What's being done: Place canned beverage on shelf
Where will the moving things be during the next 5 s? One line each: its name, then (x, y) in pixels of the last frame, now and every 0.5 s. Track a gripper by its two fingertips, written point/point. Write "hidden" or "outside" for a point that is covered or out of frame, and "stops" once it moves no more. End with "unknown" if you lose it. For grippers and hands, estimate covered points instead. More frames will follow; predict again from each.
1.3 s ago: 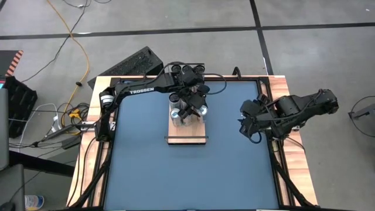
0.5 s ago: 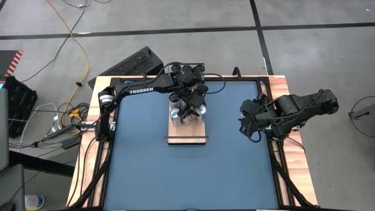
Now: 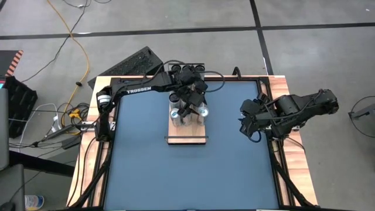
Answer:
robot's left gripper: (206, 105)/(200, 115) (207, 91)/(202, 103) (182, 78)/(181, 95) (160, 80)/(164, 97) (158, 80)/(162, 98) (159, 83)/(162, 100) stops
robot's right gripper: (240, 118)/(246, 107) (227, 119)/(232, 108) (214, 118)/(218, 109) (204, 121)/(207, 112) (198, 123)/(200, 113) (199, 120)/(202, 111) (199, 122)/(202, 114) (201, 121)/(204, 112) (207, 118)/(208, 107) (203, 119)/(201, 108) (202, 117)/(199, 106)

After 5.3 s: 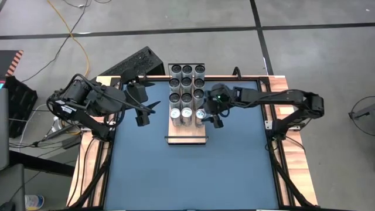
robot's right gripper: (201, 120)/(198, 109) (201, 119)/(200, 109) (200, 118)/(200, 110) (201, 117)/(204, 110) (201, 116)/(205, 109) (200, 115)/(204, 108) (198, 116)/(203, 109) (197, 118)/(202, 109) (197, 117)/(202, 108) (195, 117)/(200, 108) (203, 107)/(207, 95)

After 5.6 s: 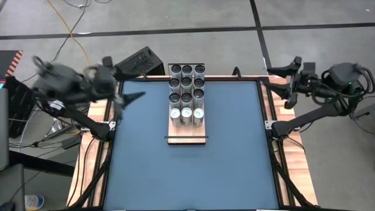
robot's left gripper: (144, 76)/(149, 93) (141, 87)/(143, 101) (133, 98)/(133, 108) (136, 106)/(136, 115) (138, 112)/(136, 122) (143, 117)/(142, 126) (145, 117)/(145, 125) stops
robot's right gripper: (262, 85)/(264, 72) (264, 93)/(265, 83) (271, 95)/(271, 86) (254, 103)/(255, 95) (241, 116)/(241, 107) (237, 123)/(236, 114) (235, 125)/(236, 115) stops

